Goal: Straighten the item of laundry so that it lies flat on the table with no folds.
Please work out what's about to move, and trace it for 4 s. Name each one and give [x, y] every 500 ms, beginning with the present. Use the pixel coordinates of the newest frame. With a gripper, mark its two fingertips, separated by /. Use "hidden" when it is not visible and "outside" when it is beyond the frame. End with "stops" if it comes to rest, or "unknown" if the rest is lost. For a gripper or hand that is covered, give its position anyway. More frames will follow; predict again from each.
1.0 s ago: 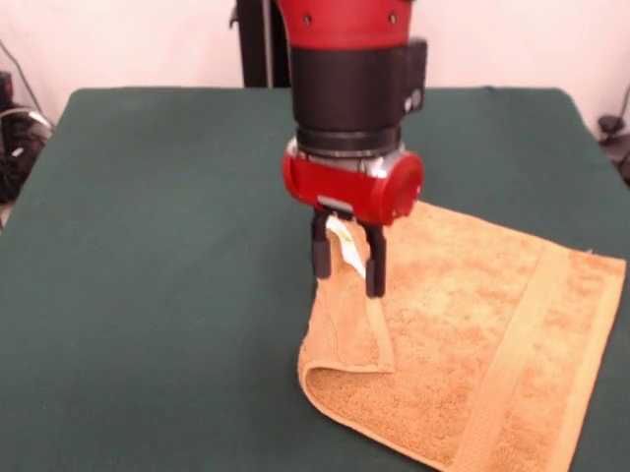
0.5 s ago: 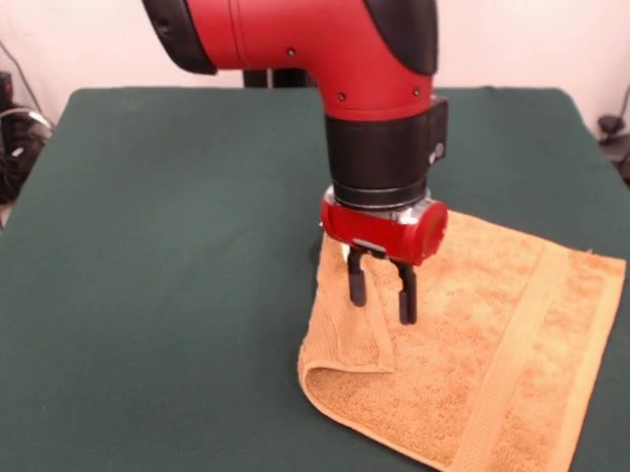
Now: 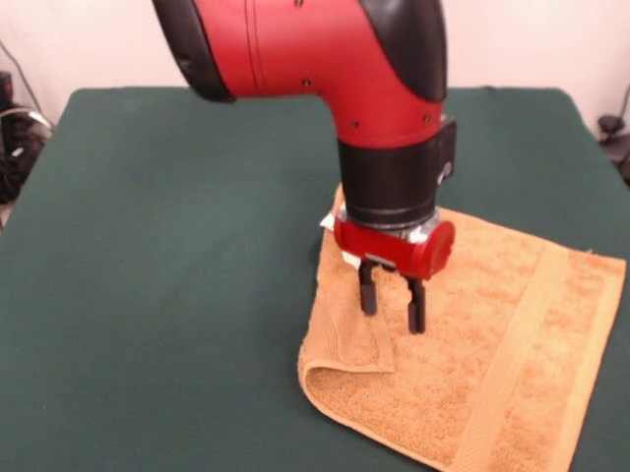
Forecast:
orange towel: [461, 340] [460, 341] [459, 342] [459, 342] [459, 342] [454, 340] [389, 328] [287, 328] [286, 329]
gripper: [418, 337]/[383, 322] [408, 358]/[375, 341] [408, 359]/[375, 342] [391, 352]/[375, 343] [377, 346]/[377, 346] [366, 333]/[366, 333] [227, 280]/[227, 280] [77, 275]/[69, 262] [42, 304]/[38, 289]

